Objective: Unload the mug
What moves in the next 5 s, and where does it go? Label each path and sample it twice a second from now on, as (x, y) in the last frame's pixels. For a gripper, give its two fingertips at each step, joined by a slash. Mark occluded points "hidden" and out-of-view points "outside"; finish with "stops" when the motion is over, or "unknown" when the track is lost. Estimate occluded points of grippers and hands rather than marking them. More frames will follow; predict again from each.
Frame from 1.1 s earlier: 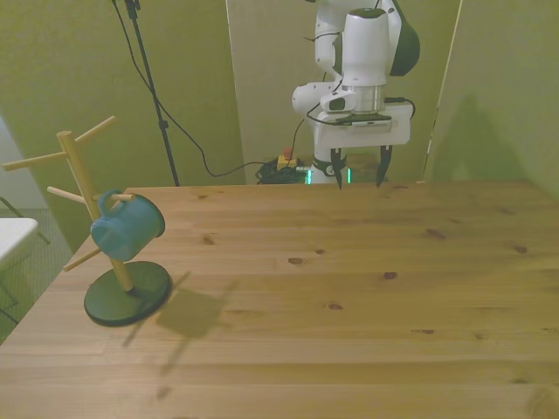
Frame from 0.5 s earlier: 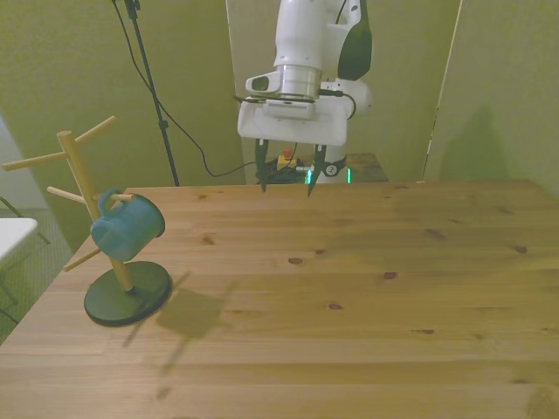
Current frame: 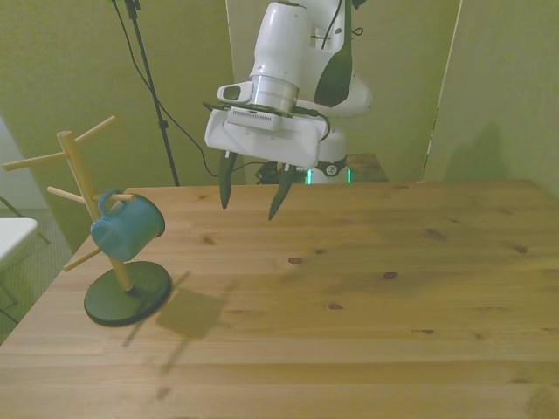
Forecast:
blue enamel mug: (128, 226) (128, 226) (128, 226) (128, 226) (128, 226) (126, 227) (126, 227) (132, 222) (163, 216) (225, 222) (314, 233)
gripper: (226, 205)/(268, 216) (177, 206)/(215, 220) (158, 210)/(192, 227) (138, 224)/(170, 242) (133, 231)/(164, 250) (141, 236)/(160, 247) (147, 239)/(153, 242) (154, 237)/(155, 237) (180, 222)/(180, 222) (253, 232)/(253, 232) (349, 241)/(349, 241)

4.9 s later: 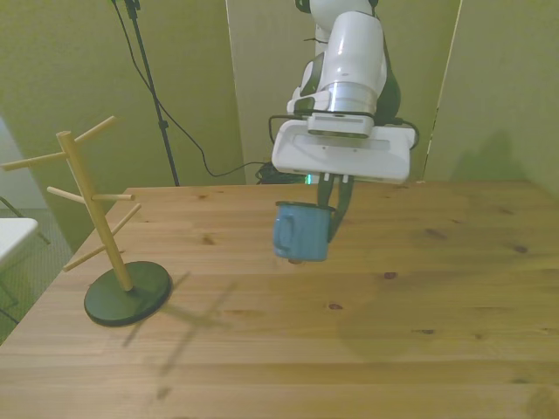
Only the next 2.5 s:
blue enamel mug: (302, 231) (362, 242) (335, 247) (330, 251) (324, 255) (318, 259)
gripper: (330, 237)/(330, 237) (387, 242)/(387, 242) (358, 250)/(358, 250) (345, 262)/(345, 262) (342, 262)/(342, 262) (337, 262)/(340, 262)

